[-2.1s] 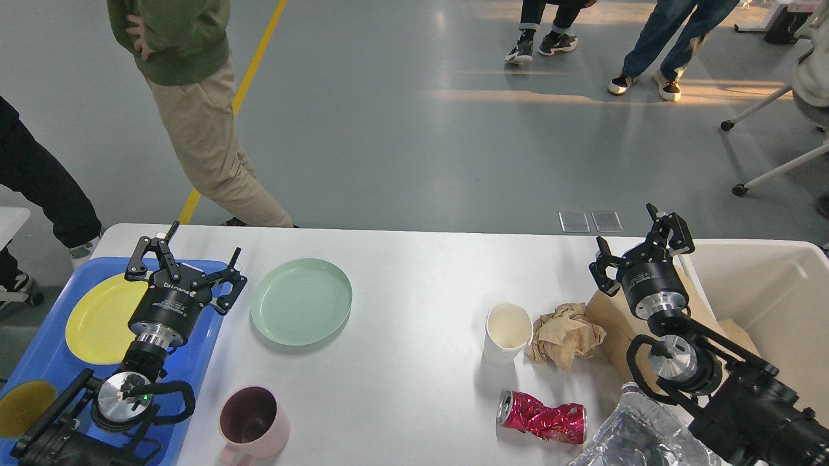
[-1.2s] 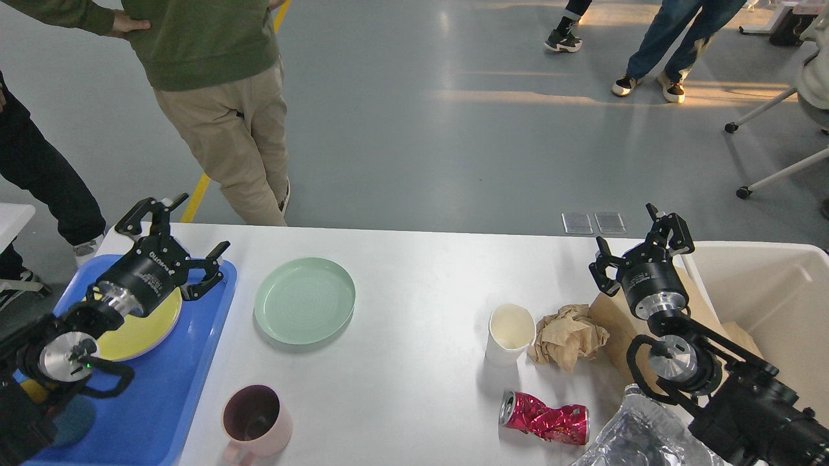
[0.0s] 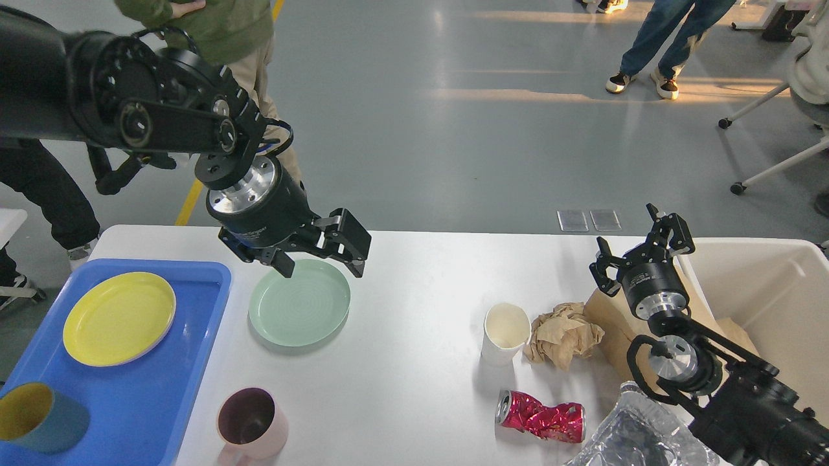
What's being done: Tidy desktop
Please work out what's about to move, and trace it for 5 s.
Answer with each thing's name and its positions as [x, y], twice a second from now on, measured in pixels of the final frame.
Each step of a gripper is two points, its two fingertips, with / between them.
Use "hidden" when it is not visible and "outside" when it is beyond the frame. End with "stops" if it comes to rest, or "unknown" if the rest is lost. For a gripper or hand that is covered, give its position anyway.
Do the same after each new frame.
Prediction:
pink mug: [254, 425] [254, 425] [254, 425] [254, 425] [254, 425] [248, 427] [245, 415] [197, 342] [153, 318] [82, 393] [99, 408]
robot's left gripper: [352, 265]/[285, 266] [286, 260]/[205, 265] [264, 314]/[199, 330] [245, 390]/[188, 403] [230, 414]/[194, 422] [218, 426]/[218, 426] [220, 417]/[220, 417] [168, 335]/[168, 335] [114, 320]/[114, 320] [49, 398]/[49, 398] [68, 414]/[68, 414]

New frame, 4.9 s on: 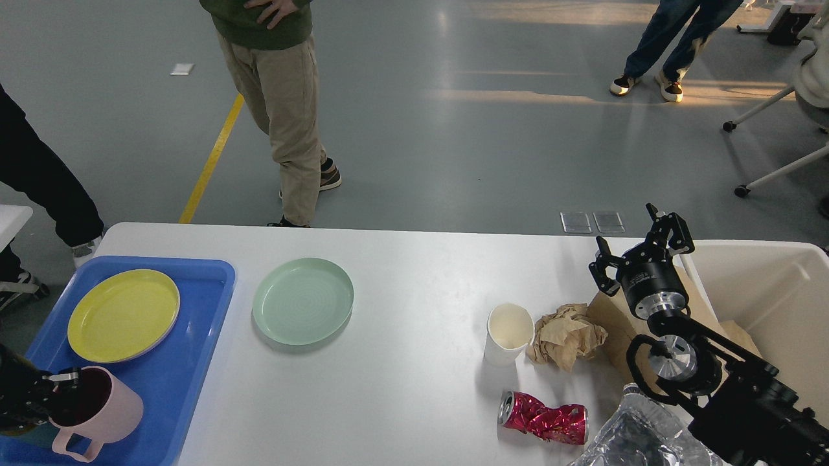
pink mug: [95, 409] [122, 401] [131, 408] stops
robot's left gripper: [65, 416]/[65, 416] [105, 400]/[78, 411] [121, 393]/[59, 419] [156, 305]/[88, 320] [247, 264]/[174, 278] [244, 266]/[171, 281] [240, 269]/[168, 283] [239, 266]/[170, 279] [274, 259]/[230, 288] [276, 303]/[244, 338] [270, 321]/[253, 347]

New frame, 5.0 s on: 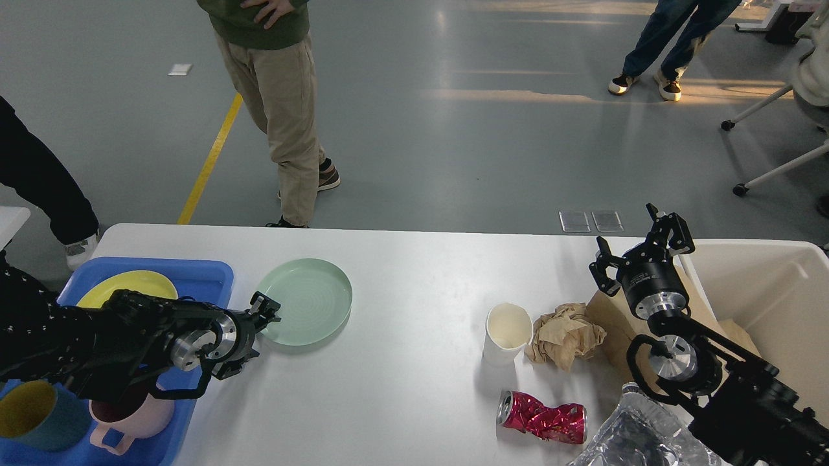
pale green plate: [302, 302] [302, 302] [305, 303] [300, 286] [280, 229] [226, 199] [141, 224] [123, 280] [102, 316] [118, 317] [122, 321]
robot's left gripper: [270, 320]/[253, 347] [270, 325]/[262, 339] [270, 338]/[270, 338] [267, 327]/[267, 327] [226, 266]/[225, 266] [174, 235]/[174, 235] [86, 296]/[86, 296] [76, 323]/[76, 323] [53, 355]/[53, 355] [82, 327]/[48, 366] [114, 257]/[95, 306]

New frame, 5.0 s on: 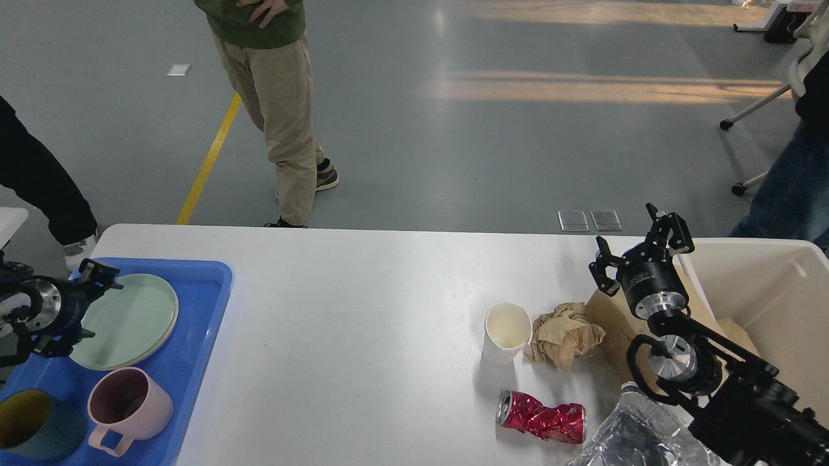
robot's left gripper: [115, 254]/[96, 304] [165, 171]/[208, 208] [190, 213]/[242, 240] [177, 224]/[230, 248] [160, 231]/[217, 249] [177, 205]/[235, 225] [197, 222]/[250, 240] [201, 218]/[254, 236] stops
robot's right gripper: [651, 204]/[605, 234] [651, 204]/[605, 234] [651, 204]/[605, 234] [651, 204]/[605, 234] [651, 204]/[605, 234] [651, 204]/[605, 234] [651, 204]/[606, 234] [651, 204]/[605, 234] [651, 204]/[605, 234] [660, 184]/[611, 213] [722, 170]/[666, 198]

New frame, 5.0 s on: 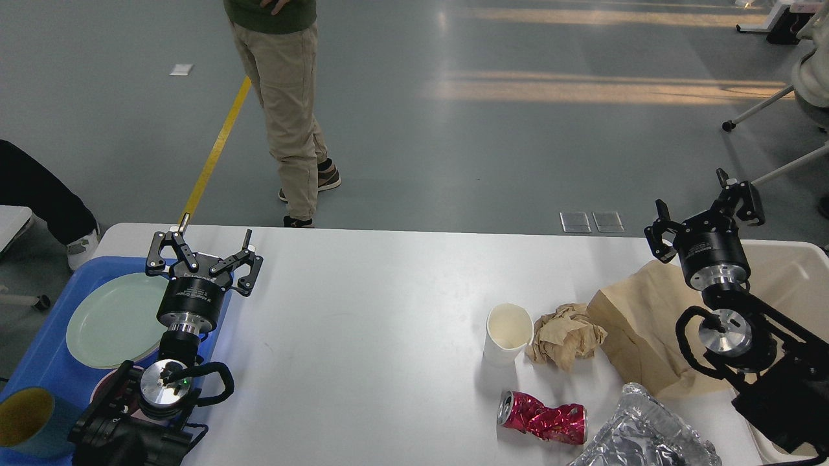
robot's right gripper: [722, 170]/[666, 197] [693, 191]/[640, 218] [681, 185]/[630, 212] [638, 164]/[601, 203] [545, 152]/[572, 184] [556, 240]/[622, 239] [595, 272]/[674, 273] [624, 282]/[690, 291] [632, 341]/[684, 334] [621, 358]/[665, 352] [630, 361]/[630, 361]

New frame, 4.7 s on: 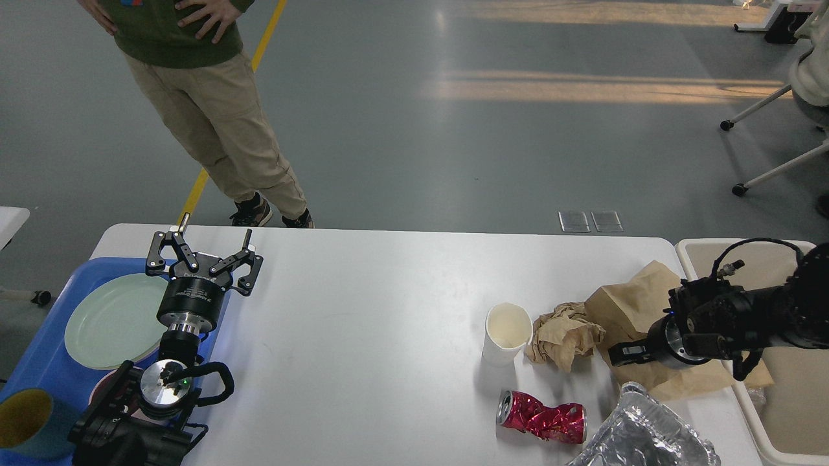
brown paper bag: [659, 333] [656, 317] [653, 301] [695, 271] [776, 288] [818, 300] [803, 337] [788, 369] [776, 386] stops
robot's right gripper: [634, 357]/[641, 356] [627, 356]/[627, 356] [627, 333]/[627, 333] [669, 270]/[669, 270] [742, 279]/[742, 279] [826, 293]/[826, 293] [791, 355]/[791, 355] [769, 362]/[818, 393] [771, 351]/[825, 387] [681, 280]/[748, 295] [599, 310]/[673, 318]

